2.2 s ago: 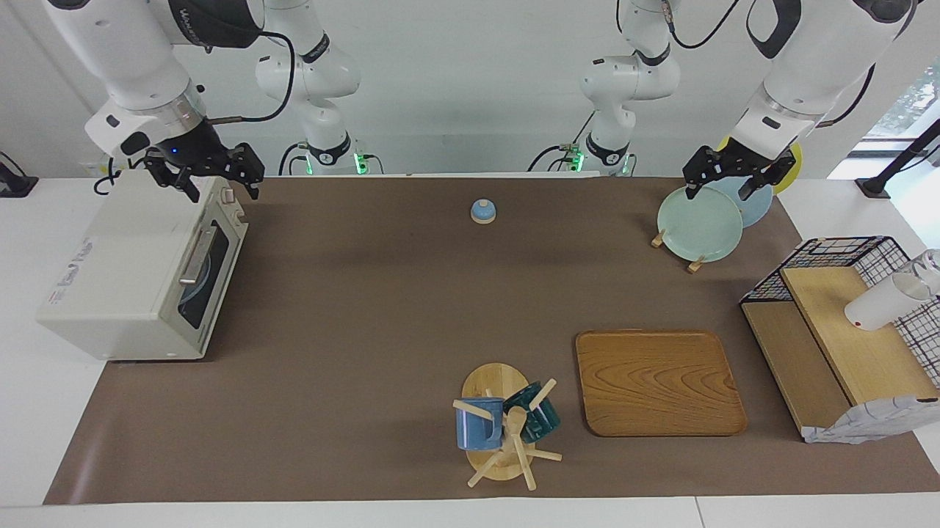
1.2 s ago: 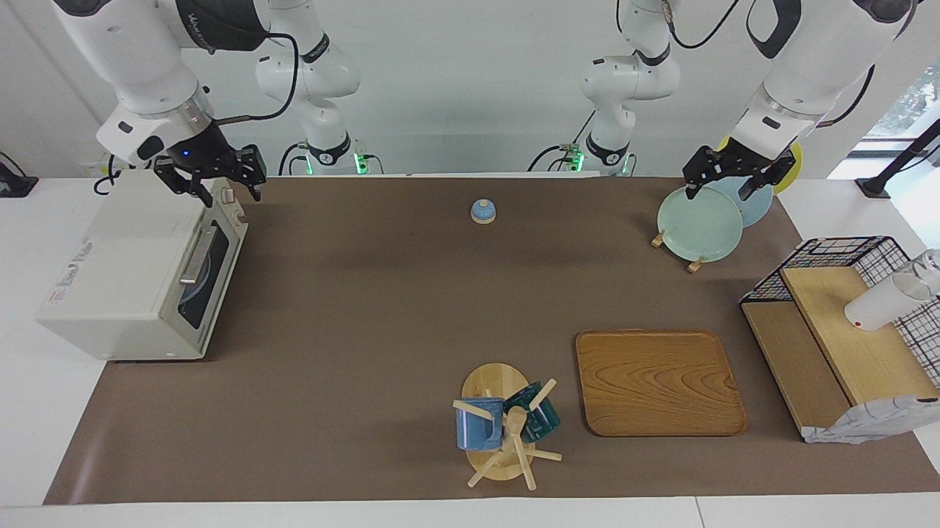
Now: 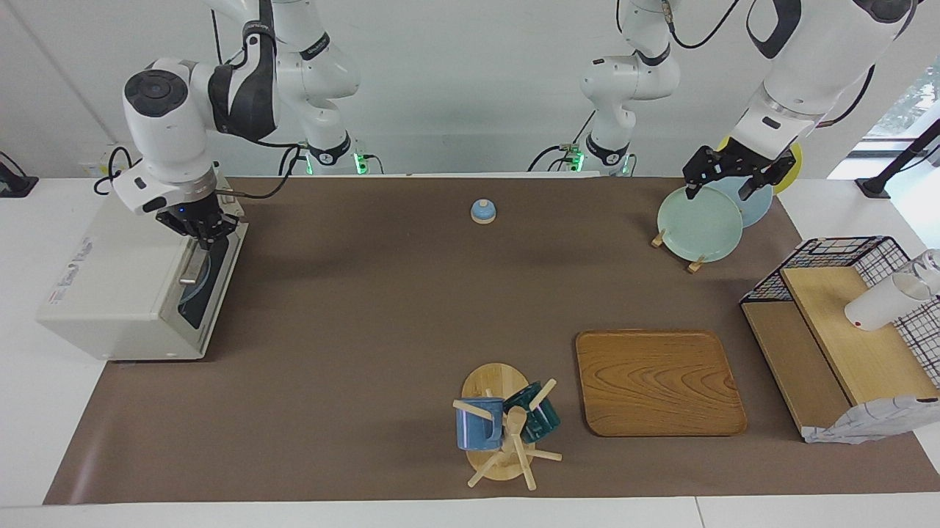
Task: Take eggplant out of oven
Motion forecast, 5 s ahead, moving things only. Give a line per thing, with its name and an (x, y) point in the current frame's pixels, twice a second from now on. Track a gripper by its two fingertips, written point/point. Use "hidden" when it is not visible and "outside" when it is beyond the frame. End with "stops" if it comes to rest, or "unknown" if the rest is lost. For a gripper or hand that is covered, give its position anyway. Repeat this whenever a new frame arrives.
oven door with glass window: (209, 282) (209, 282) (210, 282) (232, 286) (245, 292) (252, 296) stops
light blue plate: (206, 277) (206, 277) (206, 277) (206, 277) (206, 277) (206, 277) (206, 277) (206, 277) (206, 277) (218, 278) (270, 276)
dark purple eggplant: hidden hidden hidden hidden hidden (201, 283) (201, 283) (201, 283) (201, 283) (214, 282) (265, 276)
robot's right gripper: (205, 247)/(206, 247) (203, 249)/(203, 249) (227, 255)/(227, 255) (269, 271)/(269, 271) (295, 291)/(296, 291) (299, 295)/(299, 295) (271, 282)/(285, 283) (249, 278)/(263, 280) (241, 278)/(255, 280) (249, 279)/(251, 279) (321, 261)/(322, 261)

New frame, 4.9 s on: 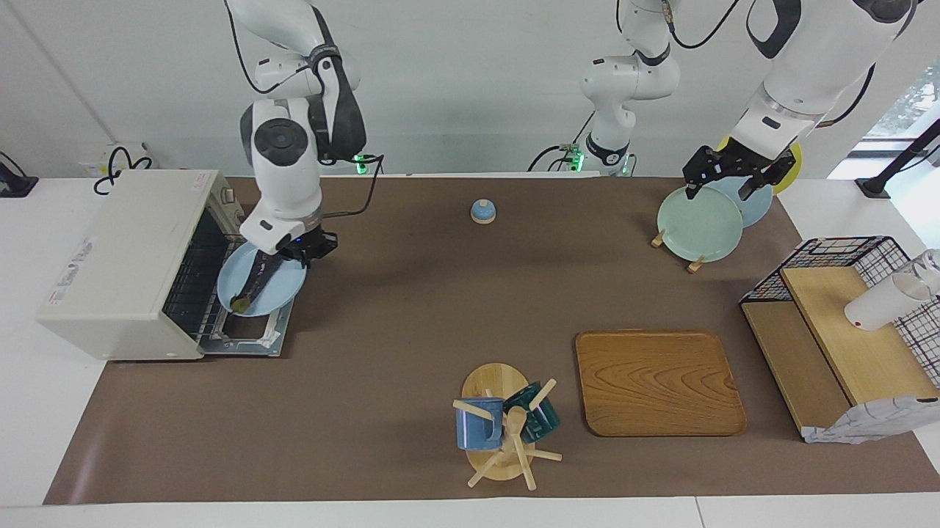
light blue plate: (261, 279) (321, 260) (407, 258) (484, 265) (494, 274) (496, 282) stops
dark purple eggplant: (257, 279) (319, 258) (404, 254) (477, 260) (483, 269) (494, 273) (502, 280) stops
robot's left gripper: (693, 195)/(742, 195) (693, 195)/(742, 195) (693, 195)/(742, 195) (693, 195)/(742, 195) (693, 195)/(742, 195) (693, 195)/(742, 195) (681, 197)/(731, 199) (600, 217)/(647, 227) (522, 261)/(564, 274) (493, 262)/(529, 276) (489, 262)/(522, 276)
robot's right gripper: (304, 266)/(306, 265) (404, 242)/(405, 242) (496, 243)/(497, 243) (523, 259)/(524, 259) (532, 268)/(534, 268) (521, 271)/(531, 270) (409, 284)/(409, 284) (325, 292)/(326, 292) (307, 293)/(307, 293) (298, 295)/(298, 295) (297, 296)/(298, 296)

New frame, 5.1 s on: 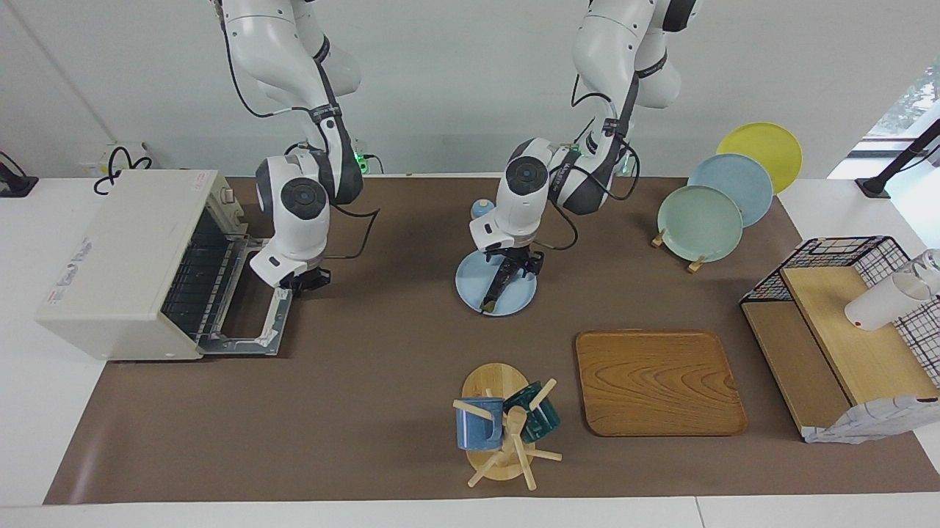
oven door with glass window: (253, 296) (231, 286) (210, 282) stops
dark purple eggplant: (502, 280) (502, 283) (534, 294) (628, 319) (661, 360) (670, 388) (665, 389) stops
robot's left gripper: (489, 262)/(522, 276) (496, 268)/(510, 274) (520, 273)/(536, 278) (621, 300)/(638, 301) (651, 348)/(667, 346) (650, 366)/(666, 364) (643, 365)/(677, 362) (657, 348)/(700, 346) (695, 281)/(743, 278) (689, 216)/(738, 215) (680, 203)/(727, 202)
robot's right gripper: (296, 295)/(296, 295) (263, 274)/(264, 274) (205, 255)/(206, 255) (196, 222)/(197, 222) (204, 210)/(222, 210) (196, 204)/(252, 200) (193, 201)/(249, 198) (186, 194)/(243, 192) (179, 198)/(235, 197) stops

